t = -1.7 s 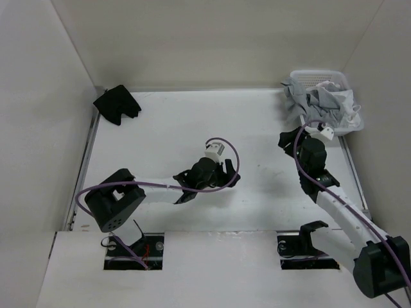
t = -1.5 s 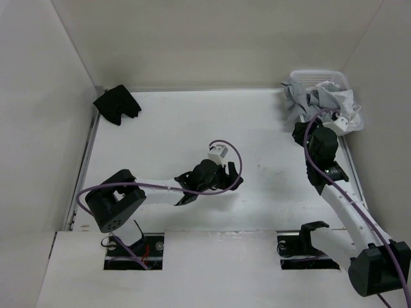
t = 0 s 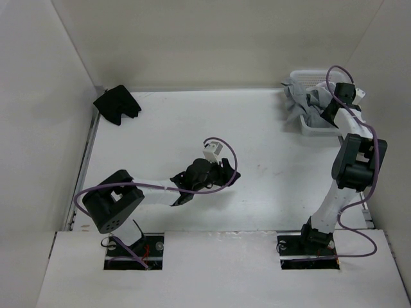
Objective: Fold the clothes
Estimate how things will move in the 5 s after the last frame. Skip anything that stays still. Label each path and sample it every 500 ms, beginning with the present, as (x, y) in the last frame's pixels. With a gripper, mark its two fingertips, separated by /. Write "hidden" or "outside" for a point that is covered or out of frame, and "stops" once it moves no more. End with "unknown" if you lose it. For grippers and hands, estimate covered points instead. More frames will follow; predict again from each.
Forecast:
gray tank top: (315, 103) (284, 122) (254, 141) (229, 158) (211, 174) (209, 176) (210, 176) (210, 174) (209, 158) (206, 144) (195, 166)
robot's left gripper: (231, 172)/(240, 174) (231, 172)/(240, 174) (207, 160)/(215, 160) (170, 148)/(177, 144) (175, 162)/(180, 160) (182, 178)/(190, 176) (178, 182)/(188, 178) (185, 176)/(188, 175) (185, 139)/(186, 138) (159, 117)/(160, 117) (174, 145)/(175, 143)
robot's right gripper: (329, 119)/(336, 124) (336, 109)/(336, 109) (306, 34)/(306, 34) (228, 82)/(228, 82) (232, 107)/(235, 108) (226, 160)/(232, 160) (220, 151)/(227, 152) (220, 145)/(220, 145) (221, 114)/(221, 114) (245, 132)/(245, 132) (230, 166)/(233, 166)

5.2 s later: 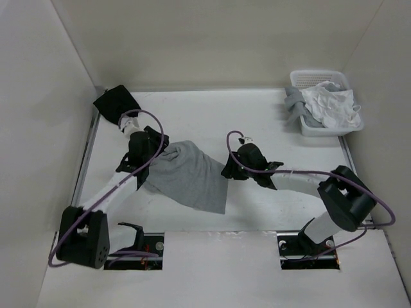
gray tank top: (189, 176) (193, 171) (196, 169) (196, 169) (196, 169) (196, 169) (196, 169) (196, 169) (191, 161) (200, 129) (210, 140)
robot's left gripper: (160, 142)/(167, 136) (143, 172)/(148, 168) (147, 180)/(152, 175) (148, 182)/(153, 178) (150, 178)/(153, 175) (151, 171)/(153, 170) (155, 164)/(156, 163) (157, 164)/(158, 163) (142, 112)/(143, 111) (50, 82)/(50, 82) (128, 73)/(129, 72)
robot's right gripper: (222, 173)/(229, 173) (231, 163)/(231, 163) (233, 156)/(238, 158) (231, 156)/(236, 158) (229, 158)/(233, 159) (236, 167)/(243, 169) (239, 188)/(244, 189) (239, 191)/(239, 191) (261, 127)/(261, 127) (327, 66)/(327, 66) (266, 46)/(266, 46)

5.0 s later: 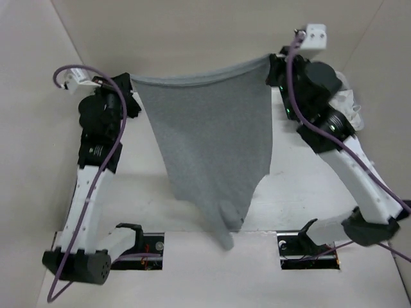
gray tank top: (211, 140) (207, 73) (213, 104) (206, 157) (203, 165) (203, 150) (206, 136) stops
robot's left gripper: (125, 74)/(126, 73) (124, 35)/(125, 33) (124, 95)/(126, 94) (145, 173)/(146, 172) (143, 166)/(144, 165) (160, 103)/(162, 101) (159, 133)/(163, 128) (154, 159)/(159, 152) (160, 154)/(161, 152) stops
robot's right gripper: (272, 53)/(272, 53) (272, 15)/(272, 15) (263, 104)/(263, 104) (239, 211)/(239, 211) (241, 190)/(241, 190) (249, 113)/(249, 113) (247, 138)/(249, 139) (246, 162)/(249, 163) (243, 166)/(249, 168) (244, 166)/(246, 168) (243, 165)/(246, 168)

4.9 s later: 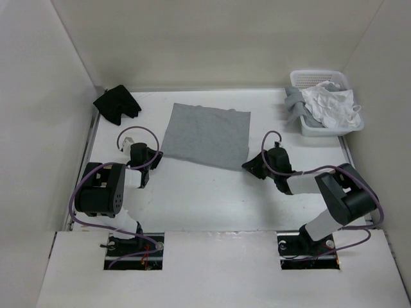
gray tank top: (206, 136) (206, 136) (201, 152) (195, 167) (190, 180) (195, 150) (202, 123) (209, 114) (214, 113) (209, 142) (206, 155)
robot's left gripper: (160, 154)/(161, 152) (160, 154)/(161, 152) (160, 152)/(161, 150) (137, 120)/(138, 119) (137, 129)/(138, 128) (169, 125)/(170, 124) (143, 113)/(144, 113) (166, 101)/(168, 100) (159, 123)/(160, 122) (162, 120)/(164, 118) (160, 112)/(161, 111)
robot's right gripper: (243, 165)/(245, 167) (243, 168)/(245, 169) (243, 169)/(243, 169) (257, 144)/(257, 144) (255, 143)/(255, 143) (251, 126)/(251, 126) (271, 130)/(271, 130) (260, 104)/(260, 104) (248, 147)/(248, 147) (248, 127)/(248, 127) (249, 120)/(249, 120)

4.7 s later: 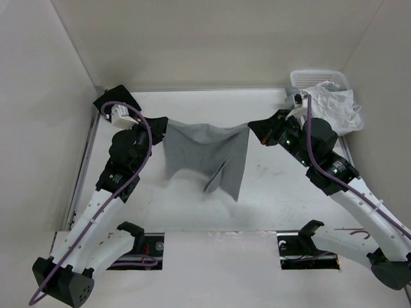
gray tank top: (207, 153) (205, 156) (202, 159) (200, 161) (200, 152) (200, 155) (200, 162) (199, 170) (199, 171) (205, 170) (208, 169)
robot's left gripper: (164, 118)/(166, 117) (163, 118)/(165, 118) (153, 139)/(155, 138) (158, 129)/(159, 128) (160, 134)/(160, 133) (152, 155)/(153, 154) (149, 159)/(150, 157) (147, 176)/(149, 171) (165, 160)/(169, 156) (194, 165)/(199, 163) (169, 152)/(173, 149)
robot's right gripper: (249, 122)/(249, 122) (251, 127)/(251, 127) (251, 146)/(251, 146) (244, 122)/(244, 122) (243, 134)/(243, 134) (245, 168)/(245, 168) (249, 170)/(249, 170) (248, 176)/(255, 180) (240, 174)/(240, 174) (251, 154)/(251, 154) (190, 169)/(192, 169)

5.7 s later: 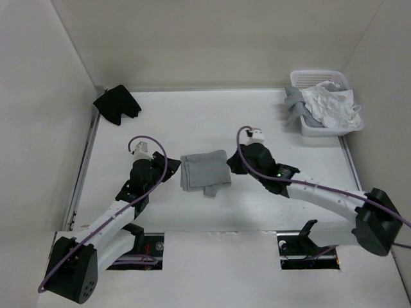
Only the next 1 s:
robot's left gripper: (174, 164)/(179, 161) (160, 168)/(168, 163) (158, 168)/(167, 163)
robot's right gripper: (227, 161)/(227, 161) (258, 146)/(266, 150) (257, 151)/(265, 155)

